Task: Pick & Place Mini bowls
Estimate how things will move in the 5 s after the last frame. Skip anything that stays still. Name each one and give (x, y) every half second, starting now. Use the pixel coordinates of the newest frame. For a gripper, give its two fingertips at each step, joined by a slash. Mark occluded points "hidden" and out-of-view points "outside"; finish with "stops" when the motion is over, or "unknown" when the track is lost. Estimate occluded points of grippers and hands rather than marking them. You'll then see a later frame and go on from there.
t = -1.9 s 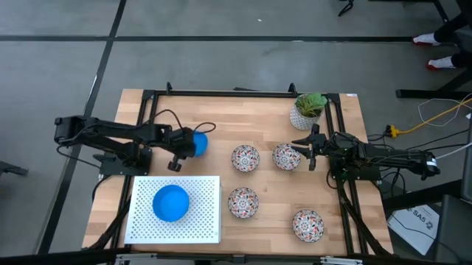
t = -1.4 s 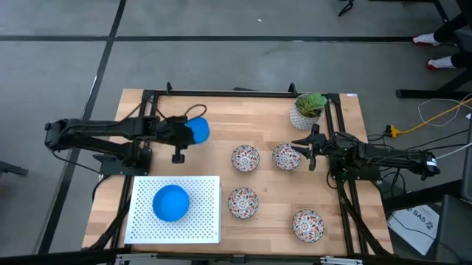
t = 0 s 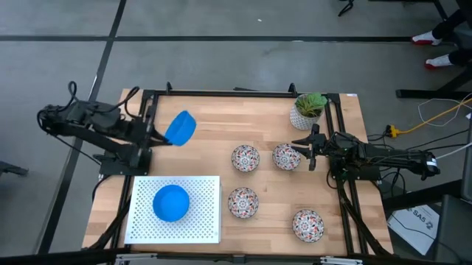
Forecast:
blue bowl: (180, 128) (177, 157) (170, 178) (168, 195) (169, 196) stops
robot's left gripper: (173, 144)/(173, 144) (166, 171)/(165, 171) (157, 192)/(157, 192) (156, 209)/(156, 209) (159, 210)/(159, 210) (161, 212)/(160, 213) (159, 214)/(153, 221) (193, 197)/(190, 203) (204, 188)/(202, 193) (206, 179)/(204, 182) (202, 175)/(202, 175)

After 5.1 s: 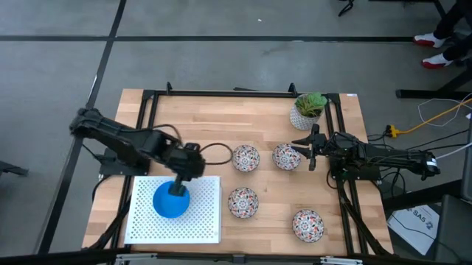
blue bowl: (171, 199) (171, 199) (171, 200) (165, 208) (157, 217) (155, 220) (153, 222) (148, 224) stops
blue bowl: (171, 201) (171, 201) (171, 202) (165, 209) (158, 219) (156, 221) (154, 223) (149, 225) stops
robot's left gripper: (197, 177)/(197, 177) (184, 176)/(184, 176) (189, 182)/(189, 182) (179, 194)/(179, 194) (171, 192)/(171, 192) (182, 202)/(182, 202) (179, 215)/(179, 215) (177, 205)/(177, 205) (181, 219)/(181, 219) (183, 223)/(183, 223) (167, 243)/(167, 243)

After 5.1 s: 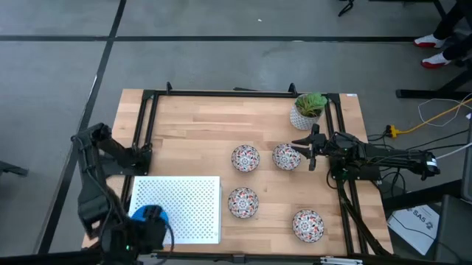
blue bowl: (149, 224) (145, 217) (142, 213) stops
blue bowl: (150, 225) (146, 219) (143, 215) stops
robot's left gripper: (164, 247)/(164, 247) (166, 234)/(166, 234) (171, 238)/(171, 238) (173, 199)/(173, 199) (170, 170)/(170, 170) (169, 147)/(169, 147) (171, 148)/(171, 148) (178, 142)/(178, 142) (185, 138)/(185, 138) (183, 123)/(183, 123) (182, 121)/(182, 121)

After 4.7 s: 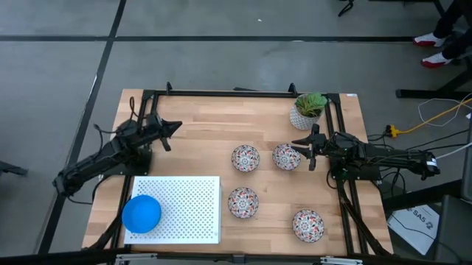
robot's right gripper: (291, 147)/(291, 143) (291, 147)/(291, 143) (291, 147)/(291, 143) (291, 150)/(291, 147) (293, 143)/(292, 141) (287, 145)/(286, 140) (260, 148)/(259, 143) (251, 158)/(249, 153) (252, 169)/(250, 164) (254, 171)/(251, 166) (252, 168)/(249, 163)

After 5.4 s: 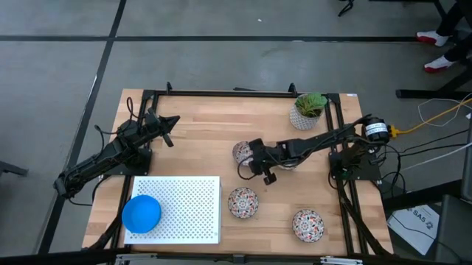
floral patterned bowl: (246, 154) (239, 151) (230, 138) (224, 135) (214, 152) (200, 176) (193, 192) (197, 199) (197, 202) (196, 208) (195, 211)
robot's right gripper: (250, 166)/(250, 165) (244, 165)/(244, 164) (231, 151)/(231, 150) (226, 149)/(226, 148) (217, 167)/(217, 166) (199, 193)/(199, 192) (200, 212)/(200, 211) (205, 213)/(205, 213) (206, 218)/(206, 217) stops

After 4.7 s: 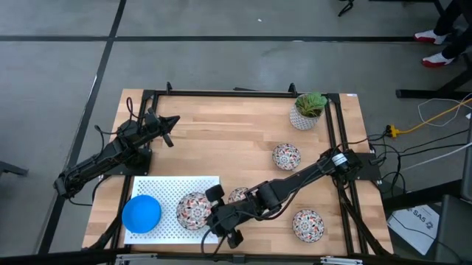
robot's right gripper: (206, 223)/(204, 219) (216, 219)/(214, 215) (236, 216)/(235, 212) (247, 215)/(247, 211) (250, 216)/(250, 212) (248, 214)/(248, 211) (236, 223)/(235, 217) (239, 226)/(235, 212) (246, 221)/(243, 210) (249, 220)/(246, 209) (248, 215)/(247, 213)

